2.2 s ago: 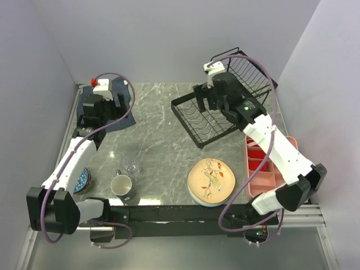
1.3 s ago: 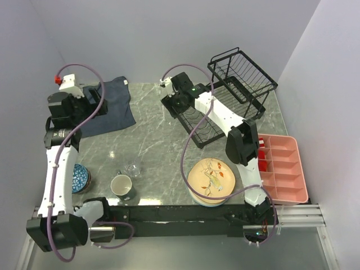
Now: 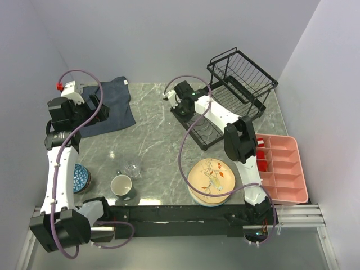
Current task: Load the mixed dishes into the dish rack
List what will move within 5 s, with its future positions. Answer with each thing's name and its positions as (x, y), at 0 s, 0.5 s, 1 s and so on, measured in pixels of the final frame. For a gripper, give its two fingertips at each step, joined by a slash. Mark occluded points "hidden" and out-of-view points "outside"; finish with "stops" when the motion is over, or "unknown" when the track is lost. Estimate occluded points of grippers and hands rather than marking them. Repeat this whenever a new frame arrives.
black wire dish rack: (227, 100) (214, 102) (195, 103) (191, 104) stops
grey-blue mug: (123, 186) (123, 186) (123, 186) (123, 186) (123, 186) (123, 186) (123, 186) (122, 186) (122, 185) (134, 187) (147, 188)
robot's left gripper: (91, 113)/(109, 108) (91, 115)/(109, 111) (90, 115)/(109, 111) (93, 116)/(110, 112) (94, 108)/(112, 107) (83, 107)/(101, 102) (64, 110)/(83, 103) (60, 108)/(80, 102) (57, 99)/(78, 95) (62, 97)/(83, 96) (75, 103)/(94, 111)
robot's right gripper: (183, 124)/(183, 124) (185, 139)/(185, 139) (182, 149)/(182, 149) (185, 150)/(185, 150) (179, 140)/(179, 132) (152, 154)/(150, 145) (134, 194)/(129, 187) (129, 196)/(125, 190) (128, 194)/(127, 193) (141, 193)/(141, 193) (160, 188)/(160, 188)

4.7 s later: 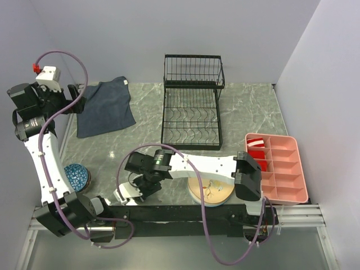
grey-blue mug: (139, 188) (151, 188) (155, 188) (160, 188) (161, 186) (166, 178) (180, 156) (175, 158) (174, 158) (173, 159) (169, 163)
robot's left gripper: (65, 96)/(86, 98) (82, 107)/(99, 118) (91, 108)/(107, 120) (96, 109)/(112, 120) (98, 113)/(114, 124) (104, 115)/(119, 126) (142, 140)/(144, 154) (156, 128)/(156, 147) (165, 134)/(161, 147) (169, 147)/(168, 148) (163, 151)/(163, 152)
robot's right gripper: (148, 193)/(148, 193) (166, 185)/(166, 185) (166, 181)/(166, 181) (167, 182)/(167, 182) (170, 192)/(169, 190) (171, 186)/(171, 186) (191, 161)/(191, 161) (186, 162)/(186, 162) (185, 162)/(185, 162) (184, 161)/(184, 161) (189, 151)/(183, 146)

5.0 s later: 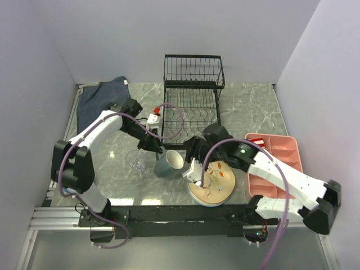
grey-blue mug: (168, 164) (171, 153) (174, 144) (177, 142) (179, 144) (179, 138) (181, 126) (180, 119) stops
robot's left gripper: (163, 150)/(163, 152) (163, 141)/(163, 142) (164, 138)/(164, 137) (166, 141)/(167, 140) (169, 143)/(170, 142) (165, 143)/(167, 133) (152, 137)/(157, 131) (136, 133)/(146, 129) (122, 129)/(135, 125) (117, 130)/(129, 126) (118, 129)/(130, 126)
robot's right gripper: (190, 150)/(183, 144) (191, 143)/(192, 121) (188, 160)/(185, 140) (181, 158)/(174, 142) (179, 155)/(172, 141) (180, 154)/(174, 139) (176, 133)/(180, 115) (176, 122)/(186, 110) (168, 121)/(178, 109) (167, 121)/(177, 110) (169, 121)/(180, 110)

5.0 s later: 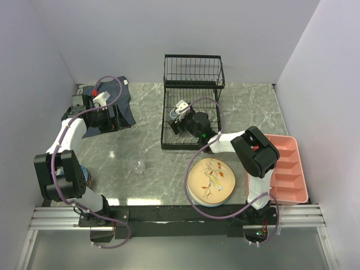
grey-blue mug: (177, 120) (179, 122) (179, 122) (180, 118) (181, 114) (183, 104) (184, 94) stops
robot's left gripper: (118, 129)/(130, 126) (117, 129)/(130, 126) (110, 125)/(124, 122) (103, 117)/(119, 115) (105, 121)/(120, 118) (106, 122)/(121, 120) (105, 123)/(121, 120) (106, 129)/(122, 134) (126, 154)/(131, 170) (136, 152)/(141, 167) (139, 165)/(140, 166)
robot's right gripper: (169, 121)/(180, 110) (169, 118)/(183, 107) (174, 111)/(184, 101) (177, 132)/(177, 132) (177, 127)/(177, 127) (179, 112)/(179, 112) (183, 102)/(183, 102) (181, 113)/(186, 103) (186, 135)/(196, 124) (204, 130)/(217, 122) (208, 130)/(220, 125)

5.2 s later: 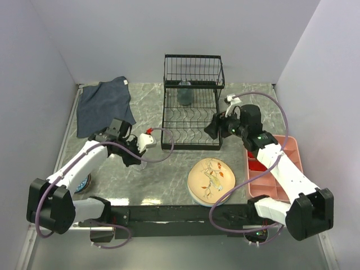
clear drinking glass: (138, 161) (158, 133) (166, 121) (168, 121) (168, 120) (166, 118) (166, 116) (167, 115) (175, 116) (194, 121) (196, 120)
robot's left gripper: (140, 163)/(140, 163) (153, 133)/(153, 133) (160, 118)/(160, 118) (161, 118)/(161, 118) (161, 117)/(161, 117) (160, 114)/(160, 114) (159, 113)/(159, 113) (159, 114)/(160, 114) (142, 121)/(146, 119) (130, 121)/(136, 120) (127, 123)/(133, 122)
robot's right gripper: (204, 129)/(216, 125) (197, 112)/(207, 114) (187, 118)/(194, 128) (172, 109)/(177, 121) (169, 113)/(175, 125) (167, 112)/(172, 125) (165, 111)/(170, 124) (168, 114)/(174, 123) (177, 115)/(186, 115) (193, 122)/(204, 114) (198, 122)/(206, 111)

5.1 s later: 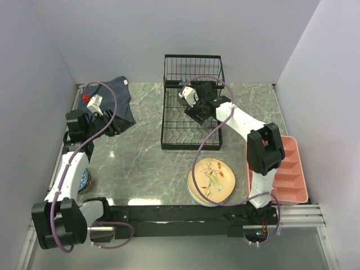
clear drinking glass: (196, 120) (196, 120) (198, 119) (199, 116) (198, 105) (197, 98) (197, 97) (199, 93) stops
robot's left gripper: (127, 124)/(133, 123) (125, 124)/(134, 123) (124, 124)/(125, 124) (118, 131)/(118, 131) (109, 141)/(109, 141) (106, 140)/(106, 140) (106, 140)/(106, 140) (102, 141)/(102, 141) (90, 134)/(101, 136) (73, 158)/(89, 161) (78, 172)/(91, 174)
robot's right gripper: (198, 120)/(206, 109) (200, 119)/(210, 105) (206, 125)/(206, 125) (206, 124)/(206, 124) (206, 110)/(206, 110) (208, 111)/(208, 111) (195, 114)/(195, 114) (193, 102)/(193, 102) (195, 112)/(197, 105) (181, 135)/(192, 121) (185, 149)/(196, 138)

